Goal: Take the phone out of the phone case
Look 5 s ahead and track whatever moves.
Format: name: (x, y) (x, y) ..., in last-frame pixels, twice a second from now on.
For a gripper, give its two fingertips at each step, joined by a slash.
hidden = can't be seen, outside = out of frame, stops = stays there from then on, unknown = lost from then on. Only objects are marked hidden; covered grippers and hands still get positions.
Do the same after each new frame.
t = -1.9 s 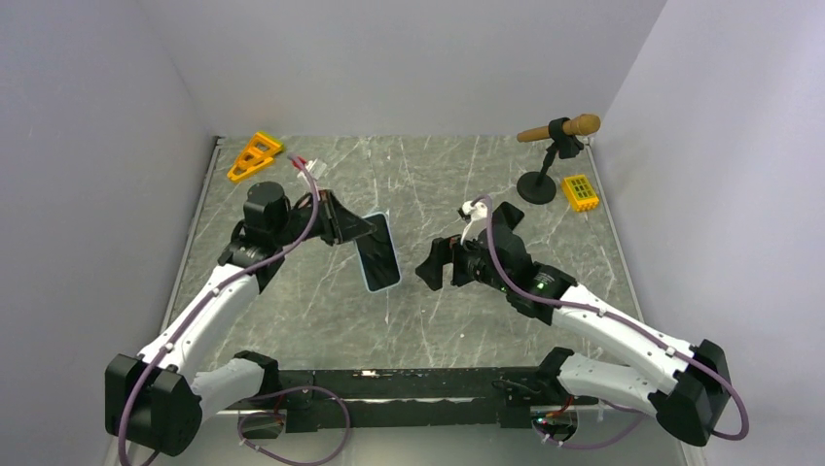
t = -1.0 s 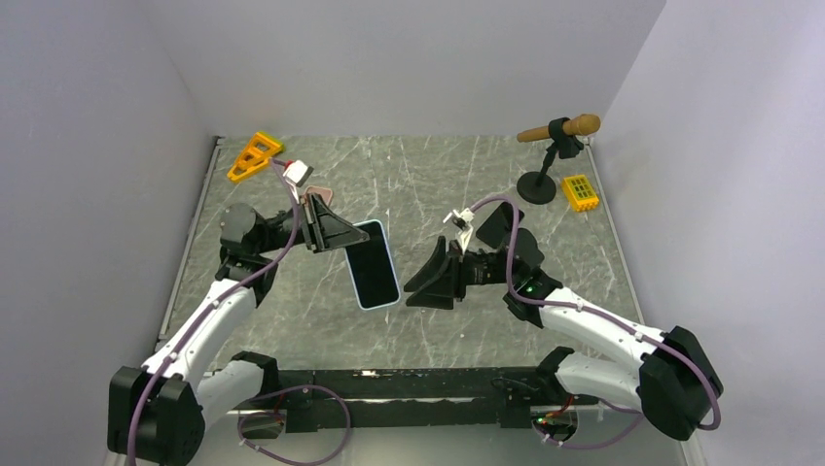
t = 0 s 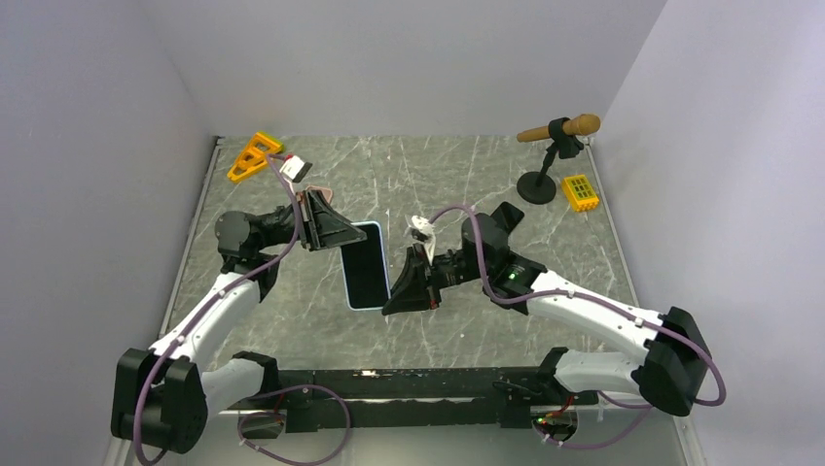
black smartphone: (365, 265) (371, 263) (373, 261) (373, 263) (372, 270) (364, 268) (361, 269) (360, 268) (354, 259) (366, 246) (376, 236)
light blue phone case: (365, 265) (371, 263) (373, 261) (373, 263) (372, 270) (364, 268) (361, 269) (360, 268) (354, 259) (366, 246) (376, 236)
robot's left gripper: (369, 234)/(368, 234) (380, 229)/(378, 229) (387, 226)/(385, 226) (390, 215)/(388, 214) (383, 230)/(382, 229) (368, 226)/(368, 225) (364, 229)/(364, 228) (364, 229)/(364, 228) (357, 219)/(357, 218) (368, 235)/(364, 231) (375, 244)/(368, 247)
robot's right gripper: (381, 307)/(381, 305) (387, 303)/(387, 300) (388, 303)/(388, 300) (395, 278)/(397, 275) (422, 268)/(433, 263) (390, 294)/(393, 290) (380, 295)/(382, 293) (362, 287)/(364, 287) (351, 279)/(351, 280) (366, 262)/(366, 263) (375, 255)/(375, 255)

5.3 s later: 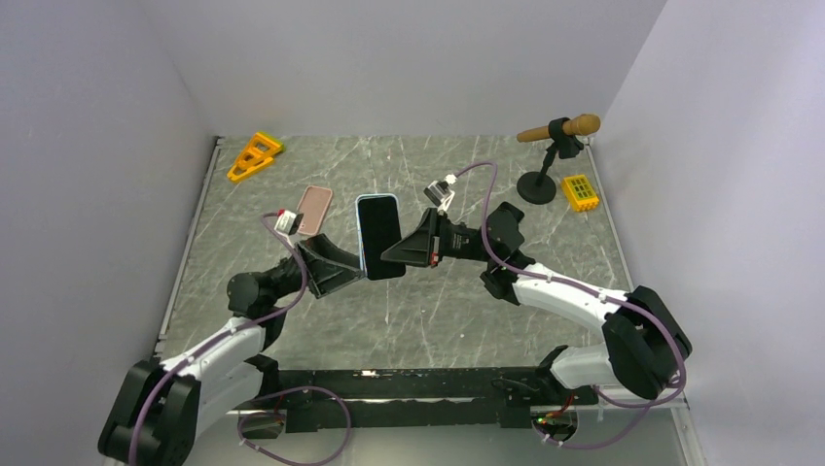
black smartphone: (380, 237) (382, 239) (378, 258) (385, 282) (407, 290) (424, 288) (432, 290) (437, 291) (498, 267) (520, 252) (522, 251)
light blue phone case: (380, 237) (380, 238) (373, 236) (356, 236) (347, 230) (351, 217) stops
robot's left gripper: (372, 262)/(364, 270) (370, 269)/(367, 275) (376, 269)/(374, 272) (355, 262)/(357, 262) (338, 257)/(341, 256) (350, 232)/(353, 231) (323, 225)/(354, 224) (282, 188)/(322, 191) (270, 188)/(312, 193) stops
robot's right gripper: (381, 255)/(381, 255) (382, 257)/(382, 258) (375, 264)/(374, 264) (385, 309)/(385, 310) (408, 306)/(409, 306) (423, 304)/(424, 304) (431, 306)/(433, 306) (432, 306)/(433, 307) (494, 274)/(495, 276) (516, 255)/(518, 258) (529, 228)/(553, 252)

